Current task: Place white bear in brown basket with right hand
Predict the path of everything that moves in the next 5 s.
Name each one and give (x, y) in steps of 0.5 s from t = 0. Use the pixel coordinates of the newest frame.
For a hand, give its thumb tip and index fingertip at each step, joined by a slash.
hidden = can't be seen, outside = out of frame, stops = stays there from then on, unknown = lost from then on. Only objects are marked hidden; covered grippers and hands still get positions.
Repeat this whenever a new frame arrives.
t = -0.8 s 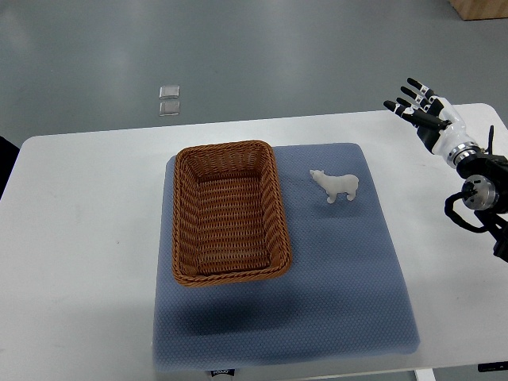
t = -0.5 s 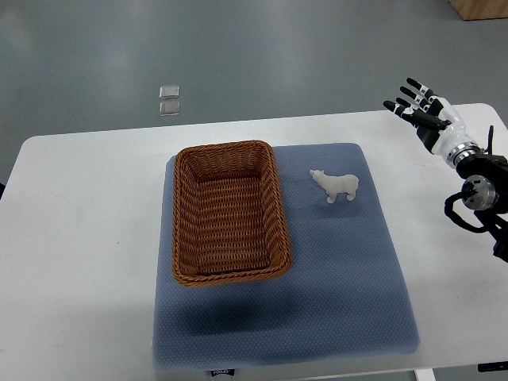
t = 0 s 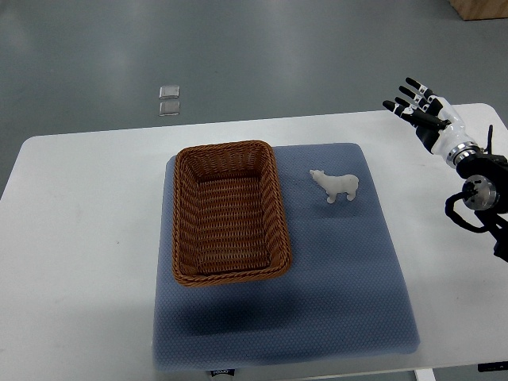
white toy bear: (335, 185) (335, 185) (335, 185) (335, 185) (335, 185) (335, 185) (335, 184) (334, 184) (309, 163) (264, 164) (228, 186)
white and black robot hand: (384, 103)/(398, 109) (385, 102)/(398, 107) (380, 106)/(394, 110) (358, 124)/(370, 112) (342, 164)/(345, 131) (342, 195)/(333, 154) (344, 196)/(333, 162) (346, 192)/(335, 168) (322, 170)/(309, 150) (281, 164)/(259, 140) (274, 170)/(245, 129)

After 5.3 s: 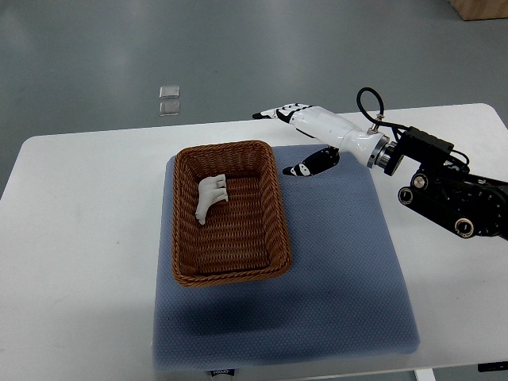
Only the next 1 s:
white and black robot hand: (283, 171)/(253, 117) (338, 118)/(362, 91) (374, 113)/(391, 110)

